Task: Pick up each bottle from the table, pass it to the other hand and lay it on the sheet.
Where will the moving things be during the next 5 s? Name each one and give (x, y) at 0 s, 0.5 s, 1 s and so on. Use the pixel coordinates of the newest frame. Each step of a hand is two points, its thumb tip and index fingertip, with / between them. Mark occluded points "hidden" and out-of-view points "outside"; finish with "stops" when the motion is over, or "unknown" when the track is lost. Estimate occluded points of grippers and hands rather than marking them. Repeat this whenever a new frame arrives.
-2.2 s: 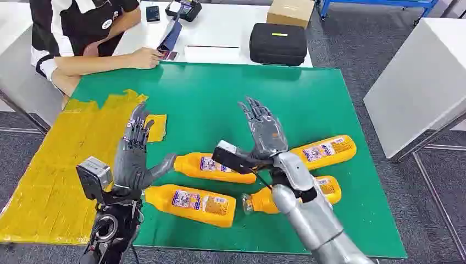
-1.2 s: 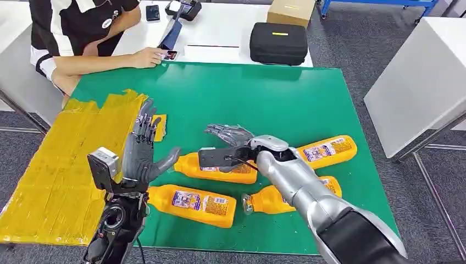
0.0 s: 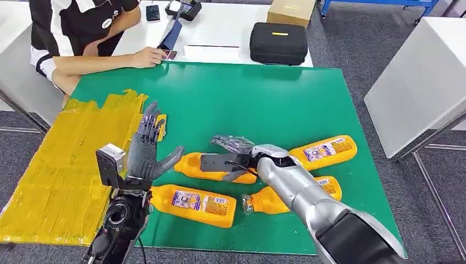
orange bottle with clear cap: (214, 167) (213, 168) (212, 169) (212, 169) (212, 167) (219, 123) (245, 104) (236, 106) (200, 115) (181, 121) (179, 123)
left robot hand: (183, 147)/(157, 102) (182, 147)/(156, 102) (182, 147)/(155, 102) (182, 148)/(155, 102) (181, 148)/(154, 102) (180, 154)/(152, 108) (186, 146)/(176, 103) (191, 136)/(188, 97) (192, 128)/(186, 92) (191, 125)/(184, 92) (191, 126)/(188, 96)
right robot hand: (224, 179)/(211, 141) (227, 184)/(213, 147) (230, 188)/(216, 152) (231, 188)/(218, 155) (229, 183)/(222, 153) (233, 151)/(237, 116) (242, 132)/(264, 103) (233, 134)/(255, 104) (211, 145)/(222, 111) (197, 151)/(202, 113) (195, 152)/(199, 115)
human hand on the right: (158, 50)/(167, 54) (157, 50)/(166, 54) (156, 49)/(164, 53) (155, 49)/(162, 53) (154, 48)/(160, 53) (152, 47)/(157, 53) (155, 48)/(164, 52) stops

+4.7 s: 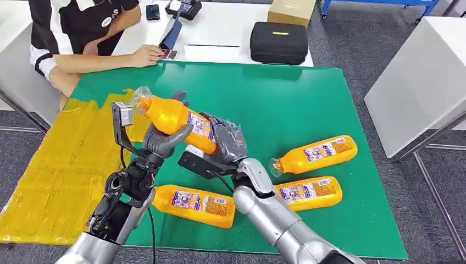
orange bottle with clear cap: (180, 122) (178, 123) (174, 120) (161, 109) (138, 107) (118, 119) (108, 131) (109, 137) (117, 138) (138, 124) (151, 110)
left robot hand: (191, 125)/(184, 93) (190, 127)/(191, 98) (192, 118)/(183, 99) (181, 108)/(166, 90) (151, 118)/(142, 89) (128, 133)/(126, 101) (117, 143)/(118, 111) (118, 149)/(122, 118) (124, 152)/(131, 120) (132, 151)/(129, 117) (132, 142)/(114, 101)
right robot hand: (196, 152)/(200, 114) (194, 152)/(198, 115) (194, 153)/(197, 111) (190, 150)/(210, 97) (189, 153)/(217, 97) (191, 158)/(221, 100) (190, 166)/(217, 107) (184, 177)/(200, 117) (179, 185)/(187, 125) (177, 198)/(175, 138) (186, 213)/(170, 165)

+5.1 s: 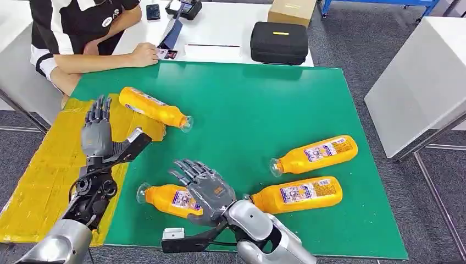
orange bottle with clear cap: (154, 108) (148, 116) (149, 115) (149, 117) (149, 117) (149, 114) (155, 50) (147, 73) (149, 60) (152, 54) (153, 54)
orange bottle with clear cap: (189, 203) (189, 203) (189, 201) (189, 190) (189, 187) (195, 181) (214, 157) (233, 133) (238, 121) (238, 117) (228, 123)
left robot hand: (132, 140)/(110, 97) (150, 122)/(111, 81) (159, 118)/(118, 71) (173, 115)/(125, 60) (183, 121)/(134, 60) (186, 127)/(138, 66) (186, 135)/(152, 79) (184, 132)/(161, 86) (196, 137)/(184, 94) (202, 140)/(197, 102) (203, 142)/(198, 106)
right robot hand: (189, 217)/(170, 171) (199, 224)/(182, 183) (204, 224)/(188, 184) (206, 213)/(189, 179) (205, 207)/(189, 174) (208, 202)/(195, 168) (216, 184)/(222, 149) (231, 168)/(246, 131) (232, 156)/(254, 120) (231, 151)/(255, 114) (224, 157)/(245, 119)
human hand on the right: (154, 47)/(159, 52) (155, 47)/(163, 51) (155, 48)/(165, 52) (154, 53)/(162, 58) (151, 56)/(162, 61) (131, 89)/(123, 106) (139, 65)/(147, 76) (146, 57)/(149, 72) (147, 66)/(156, 79) (145, 62)/(154, 76) (143, 51)/(148, 60)
human hand on the left: (97, 51)/(89, 58) (97, 52)/(89, 59) (97, 53)/(89, 60) (98, 57)/(90, 63) (100, 59)/(91, 66) (100, 60)/(90, 68) (98, 58)/(88, 65) (97, 56)/(87, 63) stops

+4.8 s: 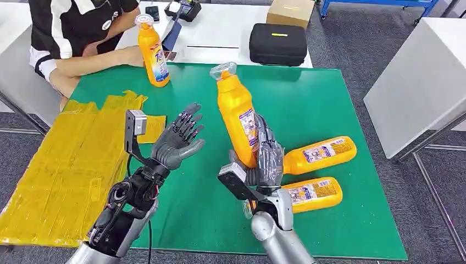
orange bottle with clear cap: (239, 118) (213, 131) (204, 138) (196, 146) (194, 147) (190, 145) (174, 139) (153, 132) (132, 126) (124, 131) (131, 144)
left robot hand: (203, 141)/(199, 104) (203, 143)/(197, 109) (202, 142)/(199, 108) (202, 140)/(201, 107) (202, 138)/(202, 111) (195, 133)/(192, 109) (178, 125)/(172, 106) (166, 123)/(149, 99) (145, 127)/(137, 94) (135, 141)/(143, 106) (142, 159)/(158, 128)
right robot hand: (232, 152)/(256, 115) (213, 166)/(229, 125) (206, 173)/(219, 130) (199, 179)/(209, 135) (198, 180)/(205, 134) (195, 180)/(208, 132) (217, 164)/(242, 115) (246, 152)/(284, 104) (264, 152)/(308, 101) (270, 153)/(314, 102) (268, 153)/(311, 102)

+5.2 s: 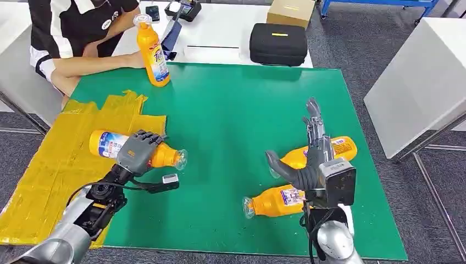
orange bottle with clear cap: (135, 150) (142, 153) (149, 156) (151, 158) (149, 155) (138, 140) (142, 117) (147, 93) (151, 70) stops
left robot hand: (146, 166)/(165, 136) (159, 156)/(165, 120) (172, 145)/(165, 104) (167, 145)/(154, 87) (154, 150)/(142, 73) (154, 152)/(147, 76) (155, 146)/(150, 74) (156, 140)/(153, 71) (157, 133)/(157, 69) (160, 132)/(160, 70) (163, 131)/(163, 70)
right robot hand: (267, 152)/(309, 101) (267, 152)/(309, 100) (267, 151)/(309, 100) (271, 151)/(306, 100) (281, 150)/(303, 101) (300, 147)/(310, 104) (311, 156)/(315, 115) (321, 165)/(320, 125) (332, 174)/(325, 136) (331, 172)/(324, 137) (330, 169)/(323, 137)
human hand on the right: (143, 53)/(149, 60) (143, 53)/(149, 60) (143, 53)/(149, 60) (142, 79)/(135, 89) (138, 113)/(116, 129) (127, 102)/(114, 130) (131, 83)/(125, 104) (135, 63)/(135, 78) (138, 44)/(145, 53) (139, 49)/(146, 57) (140, 54)/(147, 61)

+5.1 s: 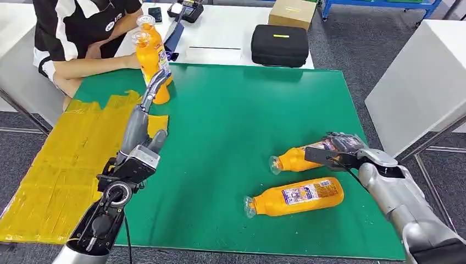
orange bottle with clear cap: (315, 155) (314, 154) (311, 156) (309, 156) (305, 147) (296, 123) (287, 100) (282, 90) (257, 94) (235, 99) (221, 102)
left robot hand: (164, 131)/(163, 70) (161, 130)/(160, 71) (163, 129)/(161, 71) (164, 129)/(162, 72) (164, 128)/(164, 74) (163, 124)/(168, 78) (162, 120)/(171, 82) (169, 121)/(189, 82) (177, 108)/(191, 62) (195, 108)/(195, 69) (206, 108)/(197, 74)
right robot hand: (330, 168)/(323, 137) (330, 167)/(323, 138) (326, 177)/(319, 143) (325, 178)/(318, 145) (320, 169)/(316, 137) (308, 151)/(311, 118) (296, 133)/(306, 99) (278, 122)/(300, 95) (252, 126)/(275, 98) (233, 132)/(253, 102) (221, 136)/(240, 104)

